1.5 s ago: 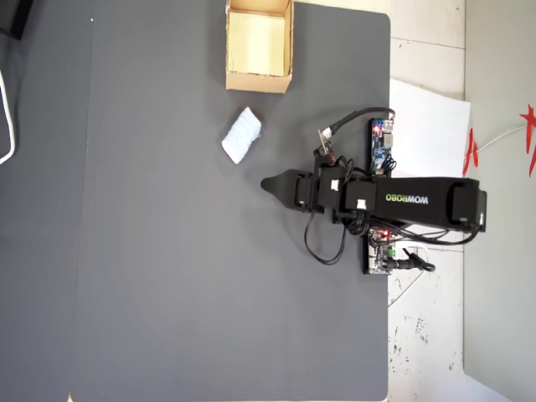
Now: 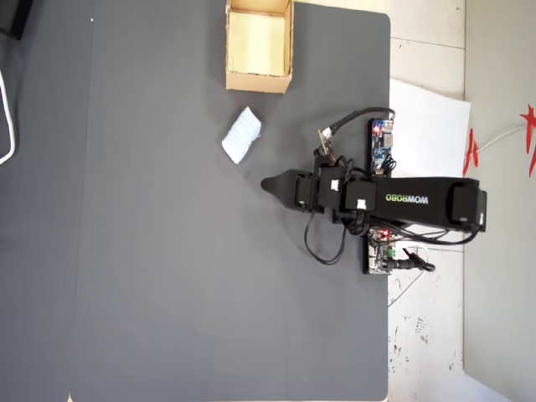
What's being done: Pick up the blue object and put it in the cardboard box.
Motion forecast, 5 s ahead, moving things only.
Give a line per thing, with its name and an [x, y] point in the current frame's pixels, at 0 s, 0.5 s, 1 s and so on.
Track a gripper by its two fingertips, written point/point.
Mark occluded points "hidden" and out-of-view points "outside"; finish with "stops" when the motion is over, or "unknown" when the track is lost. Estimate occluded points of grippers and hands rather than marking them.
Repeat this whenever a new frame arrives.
light blue yarn bundle: [241, 135] [241, 135] [241, 135] [241, 135] [241, 135] [241, 135] [240, 124] [232, 115] [246, 53] [256, 30] [255, 18]
black robot gripper: [261, 184]/[267, 187] [261, 184]/[267, 187] [262, 180]/[270, 190] [256, 164]/[269, 186] [241, 140]/[255, 165] [229, 121]/[247, 150] [231, 112]/[244, 133] [224, 104]/[235, 121] [243, 33]/[250, 61] [248, 21]/[254, 55] [241, 62]/[247, 91]

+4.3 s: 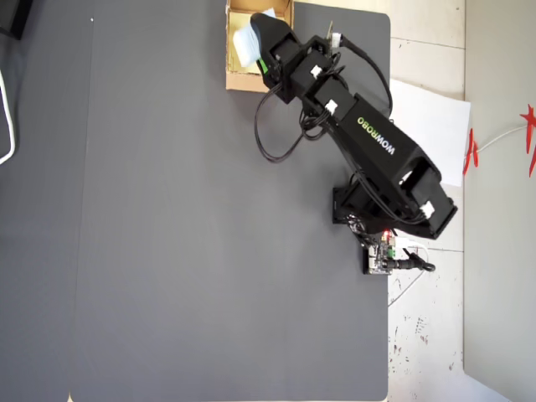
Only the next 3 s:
light blue yarn bundle: [256, 38] [255, 18] stops
black robot gripper: [252, 17]/[257, 49] [243, 28]/[250, 64] [237, 115]/[244, 133] [255, 171]/[261, 177] [260, 176]/[266, 180] stops

